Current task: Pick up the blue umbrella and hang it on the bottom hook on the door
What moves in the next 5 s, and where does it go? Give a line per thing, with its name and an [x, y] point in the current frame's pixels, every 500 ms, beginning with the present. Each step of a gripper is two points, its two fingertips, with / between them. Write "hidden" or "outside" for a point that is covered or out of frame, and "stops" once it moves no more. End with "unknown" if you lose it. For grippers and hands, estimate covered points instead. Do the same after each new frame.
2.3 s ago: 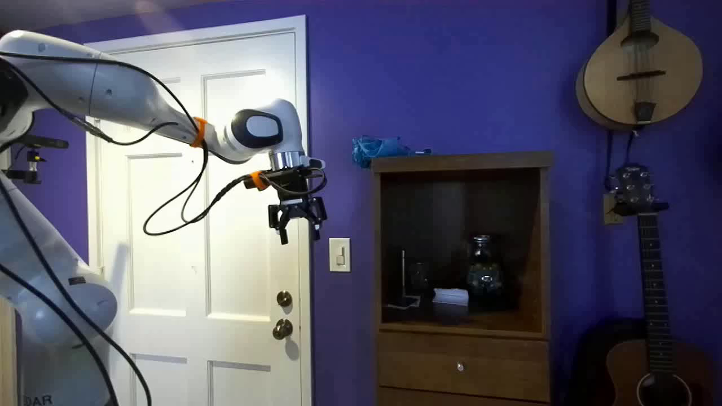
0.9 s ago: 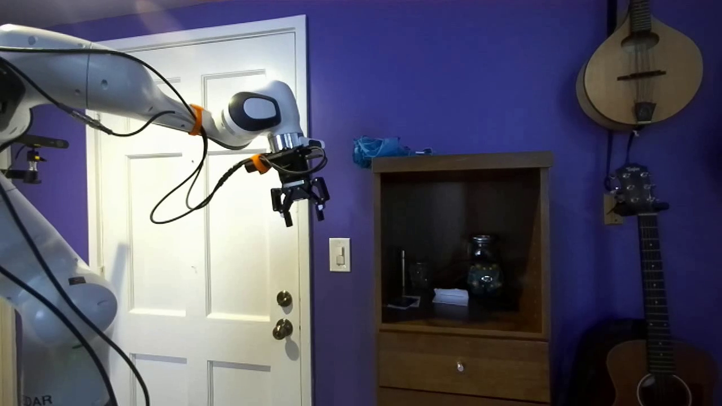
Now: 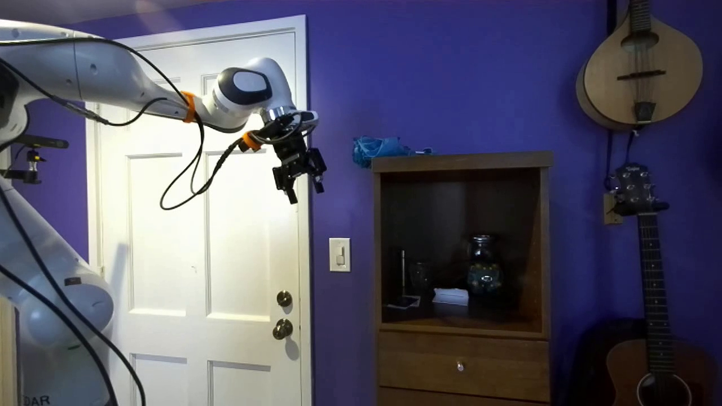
gripper: [321, 193]/[297, 203] [334, 141]/[315, 164] [334, 141]/[316, 165] [345, 123]/[328, 148] [360, 116]/[343, 135] [374, 120]/[356, 132] [389, 126]/[371, 134] [400, 136]/[382, 142] [400, 143]/[382, 147] [403, 153]/[385, 156] [402, 160]/[387, 162]

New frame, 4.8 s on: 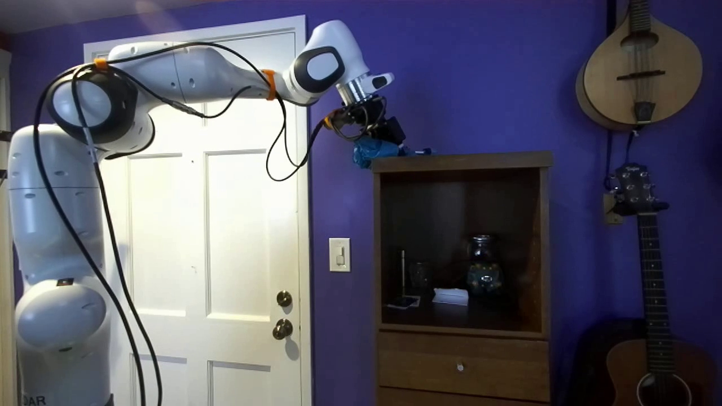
blue folded umbrella: [382, 150] [382, 149] [378, 148] [359, 143] [335, 139] [316, 151] [305, 168] [300, 176] [288, 184] [266, 200] [257, 211]
gripper: [403, 158]/[385, 161] [399, 161]/[389, 162] [395, 161]/[387, 161] [375, 153]/[367, 154] [346, 150]/[338, 151] [327, 163]/[317, 164] [312, 187]/[302, 186] [311, 189]/[301, 188] [295, 199]/[285, 198] [270, 215]/[260, 212] [256, 227]/[246, 224]

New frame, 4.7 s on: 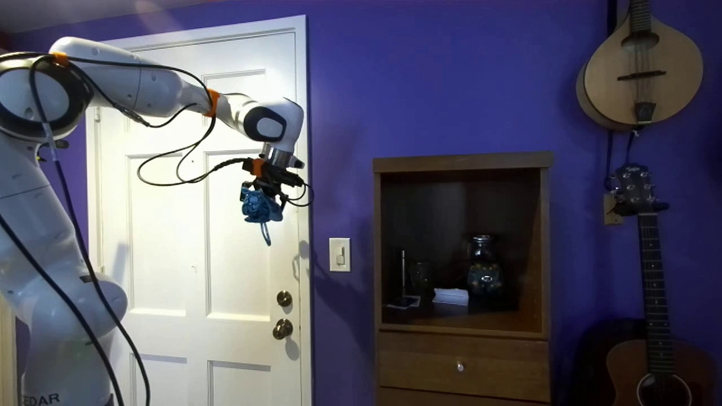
blue folded umbrella: [259, 206] [255, 213] [253, 225] [248, 239] [239, 253] [236, 258] [236, 258] [233, 258] [226, 259] [218, 261] [210, 262]
gripper: [264, 221]/[254, 218] [256, 227]/[245, 224] [253, 231]/[243, 228] [245, 251]/[236, 248] [234, 266]/[225, 262] [231, 269]/[222, 265] [231, 269]/[222, 265] [229, 269]/[221, 266] [220, 267]/[212, 263] [208, 265]/[200, 261] [202, 267]/[194, 263]

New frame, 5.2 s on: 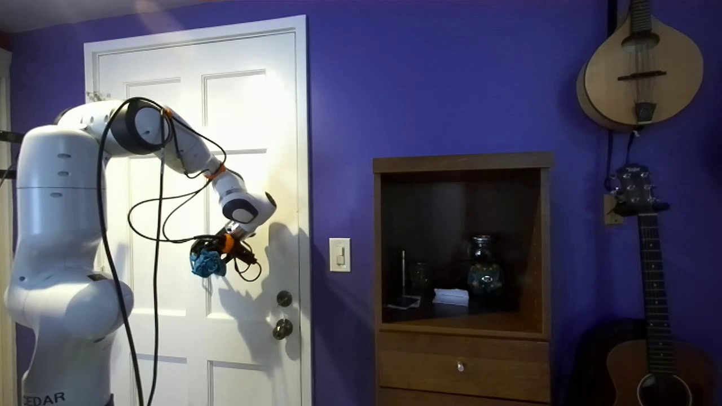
blue folded umbrella: [206, 263] [206, 263] [206, 263] [208, 264] [211, 268] [211, 269] [210, 266] [211, 265] [214, 267] [218, 268] [221, 269]
gripper: [202, 267]/[194, 263] [202, 266]/[195, 262] [202, 266]/[195, 263] [203, 266]/[196, 263] [209, 273]/[201, 270] [208, 276]/[200, 273] [206, 270]/[198, 268] [207, 270]/[199, 268] [211, 273]/[202, 272] [212, 272]/[204, 272] [224, 260]/[216, 260]

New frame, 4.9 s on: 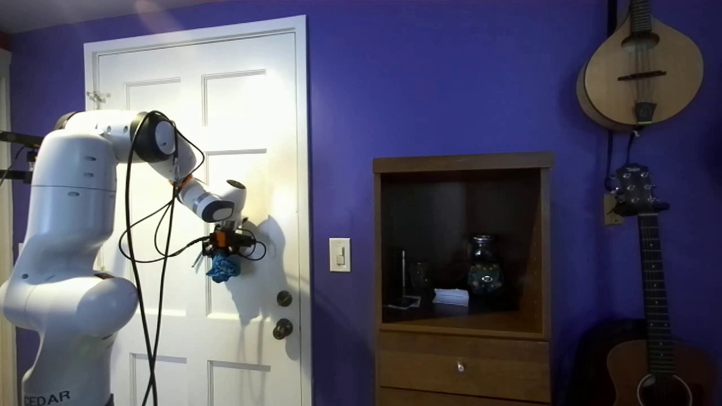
blue folded umbrella: [221, 268] [220, 272] [220, 276] [218, 279] [213, 276] [212, 276] stops
gripper: [220, 263]/[212, 263] [224, 263]/[216, 262] [218, 274]/[209, 273] [220, 278]/[212, 277] [218, 271]/[210, 269] [217, 272]/[208, 270] [213, 275]/[204, 272] [205, 269]/[197, 267] [197, 263]/[188, 261] [199, 270]/[191, 268] [202, 274]/[193, 272]

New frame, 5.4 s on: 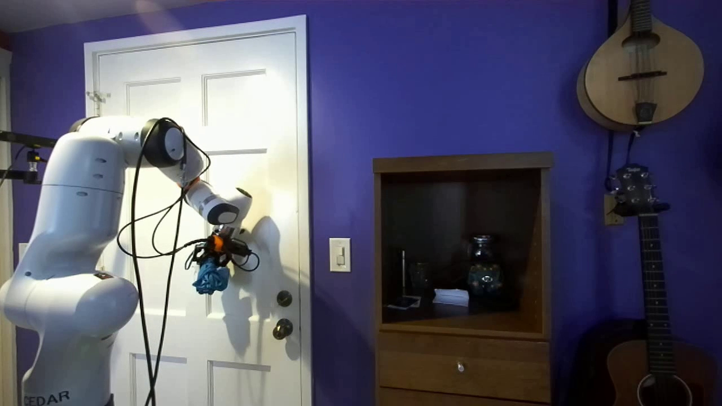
blue folded umbrella: [210, 277] [212, 279] [214, 282] [212, 289] [189, 318] [166, 346] [179, 356] [206, 357] [185, 351] stops
gripper: [208, 273]/[199, 271] [215, 273]/[206, 272] [215, 277]/[207, 275] [213, 287]/[204, 285] [207, 292]/[198, 289] [213, 289]/[194, 284] [216, 287]/[192, 280] [221, 267]/[197, 261] [221, 245]/[196, 240] [218, 230]/[192, 227] [215, 222]/[188, 220]

